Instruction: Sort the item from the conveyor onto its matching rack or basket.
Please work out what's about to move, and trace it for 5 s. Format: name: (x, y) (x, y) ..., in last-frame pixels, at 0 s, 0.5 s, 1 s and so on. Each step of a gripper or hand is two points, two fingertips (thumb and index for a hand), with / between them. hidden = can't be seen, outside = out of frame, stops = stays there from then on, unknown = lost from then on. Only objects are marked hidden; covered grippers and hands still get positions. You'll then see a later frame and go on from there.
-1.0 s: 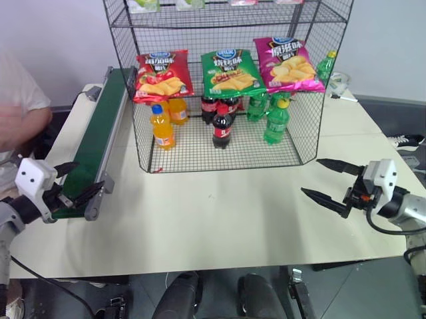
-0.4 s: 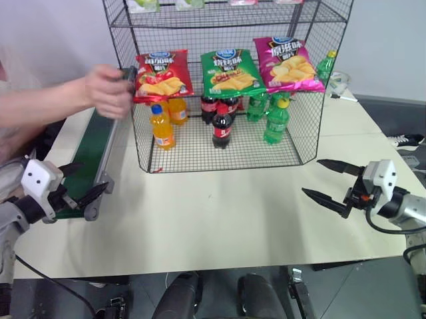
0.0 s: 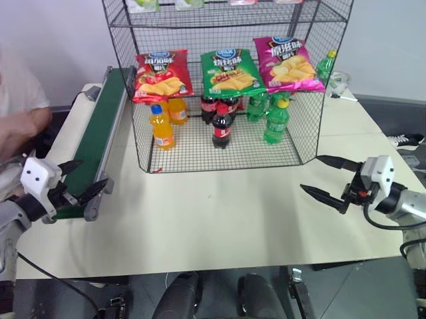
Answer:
red bag of chips: (163, 76) (163, 76) (70, 50) (92, 53) (114, 74) (110, 84) (106, 94) (102, 105) (97, 117) (90, 132) (83, 148)
left gripper: (83, 161)/(109, 179) (85, 161)/(110, 177) (89, 167)/(114, 182) (86, 163)/(112, 181) (84, 168)/(110, 186) (79, 168)/(106, 187) (63, 175)/(91, 197) (41, 193)/(64, 219) (27, 206)/(48, 227) (35, 205)/(56, 225) (43, 201)/(64, 221)
right gripper: (316, 157)/(300, 185) (314, 157)/(298, 185) (310, 156)/(296, 183) (286, 162)/(274, 190) (275, 159)/(264, 187) (275, 158)/(263, 186) (272, 158)/(260, 186) (259, 161)/(251, 190) (245, 175)/(241, 207) (241, 180)/(240, 215) (242, 177)/(240, 211)
human hand: outside (112, 65)/(130, 81) (39, 32)/(52, 52) (82, 54)/(85, 60) (111, 82)/(113, 90) outside (39, 144)/(44, 152) (42, 142)/(46, 150) (40, 142)/(43, 150) stops

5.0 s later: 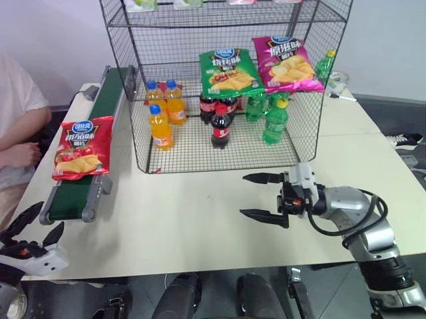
red bag of chips: (83, 148) (76, 167) (69, 189) (65, 201) (63, 194) (89, 157) (146, 91) (156, 71) (158, 72) (161, 73) (163, 74)
left gripper: (43, 201)/(64, 221) (41, 199)/(63, 219) (45, 200)/(67, 221) (52, 197)/(69, 218) (61, 202)/(64, 209) (84, 155)/(87, 163) (138, 86)/(141, 94) (151, 66)/(154, 75) (152, 67)/(158, 80) (153, 68)/(163, 85) (152, 76)/(168, 102)
right gripper: (242, 177)/(240, 211) (241, 177)/(238, 211) (241, 177)/(238, 211) (243, 175)/(240, 209) (245, 173)/(241, 206) (267, 133)/(247, 159) (280, 122)/(253, 145) (278, 120)/(252, 144) (276, 121)/(250, 145) (274, 122)/(249, 147) (272, 124)/(247, 149)

